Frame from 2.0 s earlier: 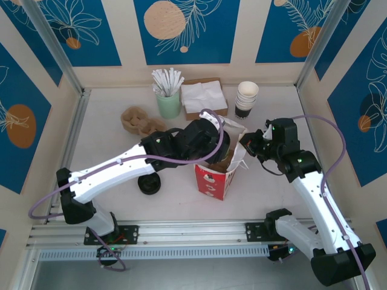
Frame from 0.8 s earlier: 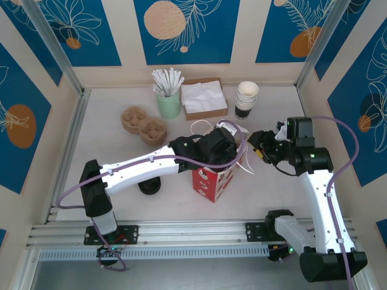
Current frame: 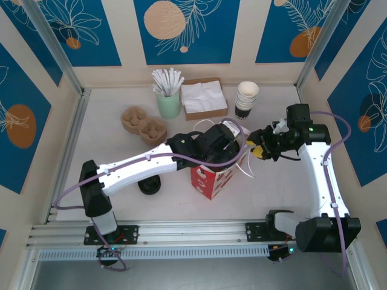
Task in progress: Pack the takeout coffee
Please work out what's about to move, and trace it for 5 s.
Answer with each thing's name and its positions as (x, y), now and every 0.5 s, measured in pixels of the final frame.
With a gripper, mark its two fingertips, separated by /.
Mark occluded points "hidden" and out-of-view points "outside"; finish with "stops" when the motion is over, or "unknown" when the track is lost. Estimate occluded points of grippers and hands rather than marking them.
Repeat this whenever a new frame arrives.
red and white paper bag: (218, 161) (218, 160) (216, 159) (216, 157) (215, 156) (215, 156) (212, 153) (211, 152) (211, 153) stops
brown pulp cup carrier: (217, 163) (216, 163) (215, 161) (215, 160) (214, 159) (213, 158) (209, 157) (208, 157) stops
robot's left gripper: (218, 143)/(232, 154) (216, 141)/(231, 152) (215, 142)/(229, 152) (214, 140)/(229, 151) (210, 139)/(225, 147) (204, 133)/(219, 140) (208, 131)/(223, 138) (207, 137)/(221, 145) (208, 140)/(222, 147) stops
robot's right gripper: (247, 142)/(252, 150) (244, 139)/(247, 143) (241, 139)/(242, 139) (240, 135)/(240, 136) (238, 134)/(239, 135) (238, 133)/(238, 133) (235, 130)/(235, 130) (236, 138)/(236, 138) (237, 130)/(242, 133) (232, 123)/(240, 124) (225, 117)/(234, 116)

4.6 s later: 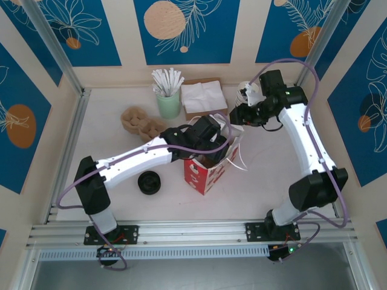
red and white paper bag: (212, 154) (209, 155) (207, 156) (206, 156) (204, 155) (203, 155) (201, 155) (198, 153) stops
brown pulp cup carrier: (209, 159) (207, 160) (206, 162) (204, 162) (203, 163) (201, 163) (200, 163) (197, 162) (196, 160) (196, 159) hidden
robot's left gripper: (208, 141)/(222, 149) (207, 140)/(221, 148) (204, 141)/(218, 150) (200, 141)/(214, 150) (198, 140)/(213, 148) (198, 139)/(213, 148) (196, 143)/(210, 152) (194, 140)/(208, 148) stops
robot's right gripper: (231, 121)/(239, 122) (222, 118)/(229, 117) (213, 120)/(213, 120) (208, 121)/(208, 121) (205, 121)/(206, 120) (205, 121)/(205, 121) (203, 121)/(203, 121) (202, 118)/(202, 118) stops

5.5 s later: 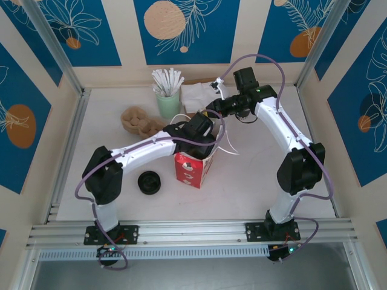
red and white paper bag: (198, 149) (199, 148) (199, 148) (199, 147) (198, 146) (198, 145) (199, 144) (198, 142) (197, 141) stops
robot's left gripper: (196, 138)/(209, 144) (198, 137)/(211, 143) (199, 135)/(212, 141) (198, 135)/(213, 142) (196, 136)/(216, 144) (196, 135)/(215, 143) (194, 134)/(214, 143) (194, 129)/(214, 136) (196, 124)/(217, 130) (193, 110)/(216, 116) (165, 100)/(190, 105)
robot's right gripper: (203, 114)/(204, 114) (205, 112)/(205, 112) (206, 112)/(206, 112) (207, 112)/(207, 112) (207, 112)/(207, 112) (207, 111)/(207, 111) (209, 111)/(209, 111) (210, 111)/(211, 111) (211, 111)/(211, 111) (211, 107)/(215, 107) (219, 103)/(226, 104)

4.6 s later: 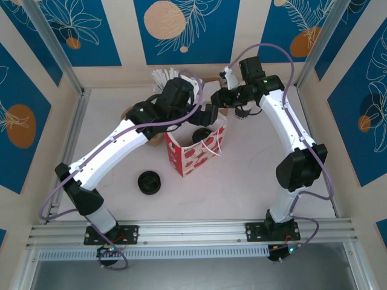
red and white paper bag: (195, 140) (195, 140) (195, 140) (199, 142) (207, 145) (203, 144) (199, 143) (196, 143) (191, 144) (190, 147) (189, 149)
coffee cup with black lid: (201, 140) (201, 140) (201, 140) (203, 142) (207, 145) (206, 144) (204, 142) (200, 142) (192, 142) (189, 144) (187, 146)
brown pulp cup carrier: hidden hidden hidden hidden (204, 155) (202, 154) (199, 153) (196, 153) (191, 153) (189, 155) (188, 155)
robot's left gripper: (189, 104)/(213, 110) (157, 100)/(182, 104) (170, 114)/(191, 117) (182, 130)/(202, 132) (191, 141)/(211, 144) (178, 127)/(199, 131) (157, 100)/(181, 101) (142, 94)/(167, 93) (135, 94)/(160, 91) (138, 94)/(163, 92) (137, 87)/(162, 85)
robot's right gripper: (211, 103)/(216, 103) (223, 103)/(231, 105) (227, 119)/(235, 123) (226, 122)/(235, 126) (225, 122)/(233, 127) (222, 121)/(230, 125) (219, 123)/(228, 126) (216, 125)/(218, 125) (203, 126)/(204, 126) (195, 122)/(201, 122) (203, 102)/(210, 102)

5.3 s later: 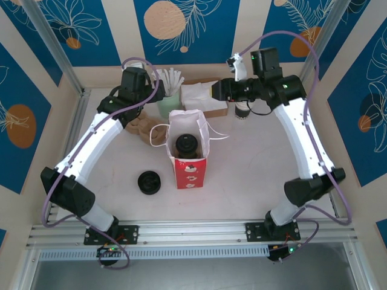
white paper-wrapped straw: (167, 89) (167, 89) hidden hidden hidden hidden hidden (167, 88) (169, 86) (168, 86) (170, 101)
robot's left gripper: (133, 90)/(157, 86) (146, 85)/(162, 83) (155, 84)/(167, 82) (158, 88)/(168, 87) (161, 90)/(168, 89) (161, 90)/(167, 89) (163, 91)/(165, 91) (161, 86)/(162, 86) (155, 72)/(156, 72) (148, 74)/(148, 74) (148, 109)/(148, 109)
robot's right gripper: (210, 93)/(218, 93) (221, 103)/(228, 104) (221, 106)/(228, 107) (224, 103)/(231, 104) (225, 103)/(232, 104) (227, 104)/(234, 106) (231, 104)/(238, 106) (231, 104)/(238, 106) (231, 104)/(237, 106) (238, 102)/(245, 104) (238, 105)/(244, 108)

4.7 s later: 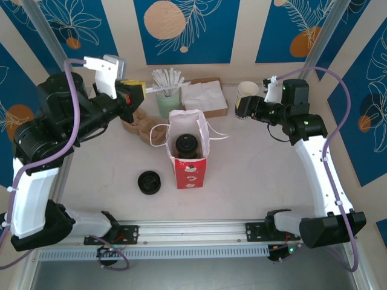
white paper-wrapped straw: (167, 88) (172, 111) (176, 134) (180, 152) hidden hidden hidden hidden hidden hidden hidden
robot's left gripper: (144, 85)/(144, 85) (150, 119)/(150, 120) (165, 131)/(165, 131) (173, 140)/(174, 140) (171, 132)/(176, 136) (133, 127)/(148, 134) (111, 129)/(130, 134) (113, 129)/(134, 134) stops
robot's right gripper: (238, 103)/(245, 106) (238, 106)/(244, 108) (237, 107)/(243, 110) (237, 108)/(243, 110) (237, 108)/(243, 111) (229, 102)/(236, 103) (213, 86)/(221, 87) (207, 84)/(215, 84) (198, 91)/(207, 90) (197, 97)/(209, 94) (200, 101)/(212, 98)

